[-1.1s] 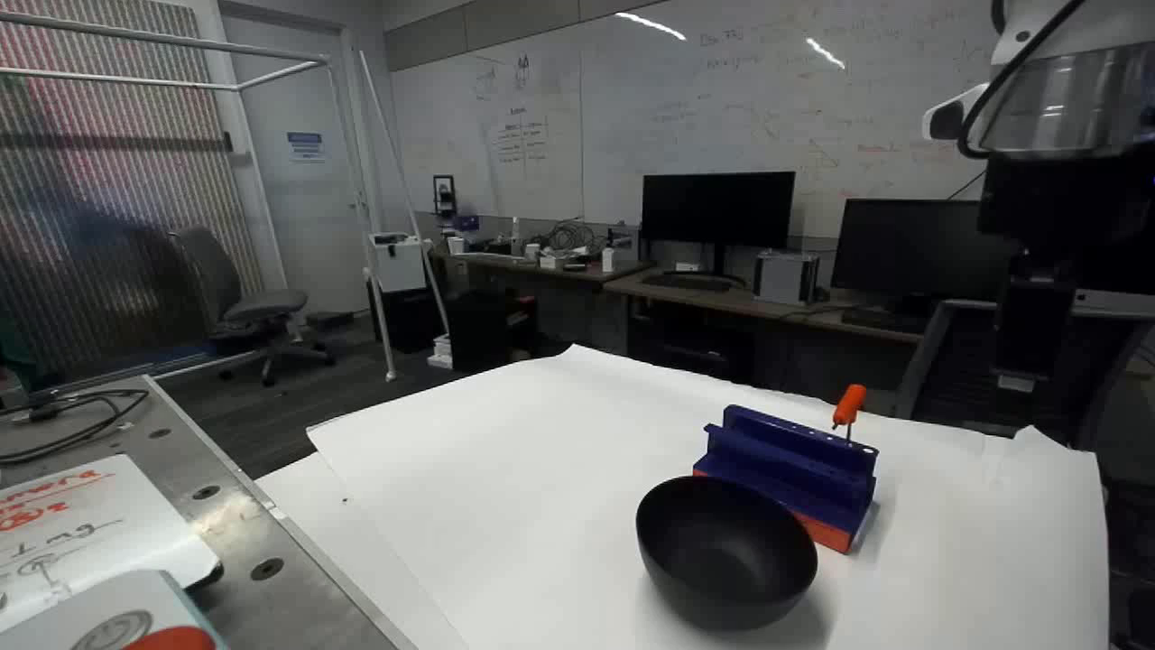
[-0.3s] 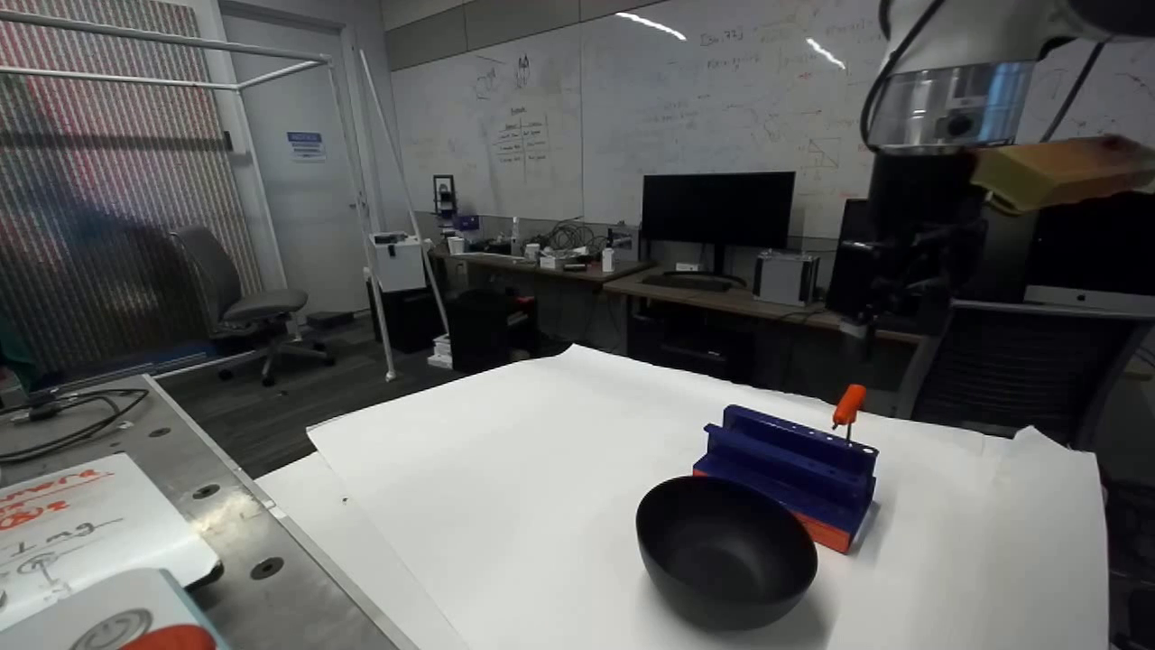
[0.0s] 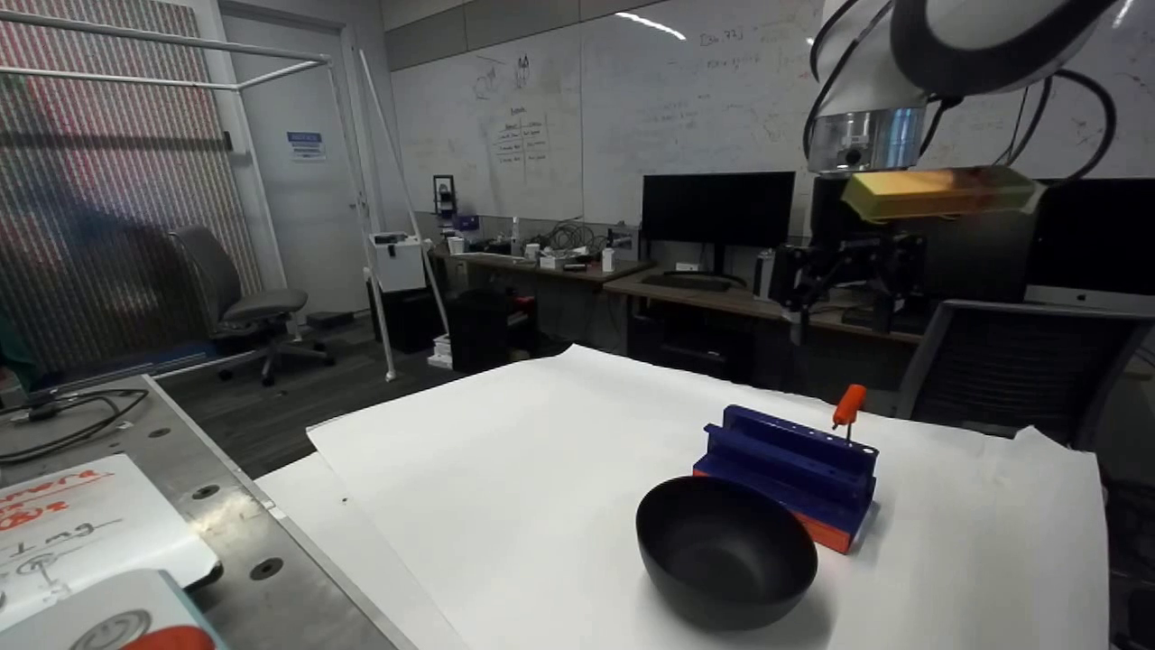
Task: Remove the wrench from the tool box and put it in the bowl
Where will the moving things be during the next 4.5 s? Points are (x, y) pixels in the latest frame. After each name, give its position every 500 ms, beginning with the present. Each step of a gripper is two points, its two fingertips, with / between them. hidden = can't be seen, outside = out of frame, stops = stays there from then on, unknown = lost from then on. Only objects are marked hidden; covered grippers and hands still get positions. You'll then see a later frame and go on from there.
orange T-handle wrench: (848, 439) (848, 439) (848, 441) (838, 425) (816, 369) (783, 361) (758, 482) (746, 534) (727, 520) (736, 524)
blue and orange tool box: (787, 477) (787, 477) (787, 477) (775, 473) (765, 470) stops
gripper: (877, 334)/(802, 344) (876, 372)/(796, 372) (868, 411)/(804, 408) (844, 417)/(826, 416) (839, 331)/(820, 330) (797, 320)/(778, 315) (771, 490)/(753, 488) (769, 526)/(737, 524) (781, 512)/(706, 507) (788, 451)/(714, 449)

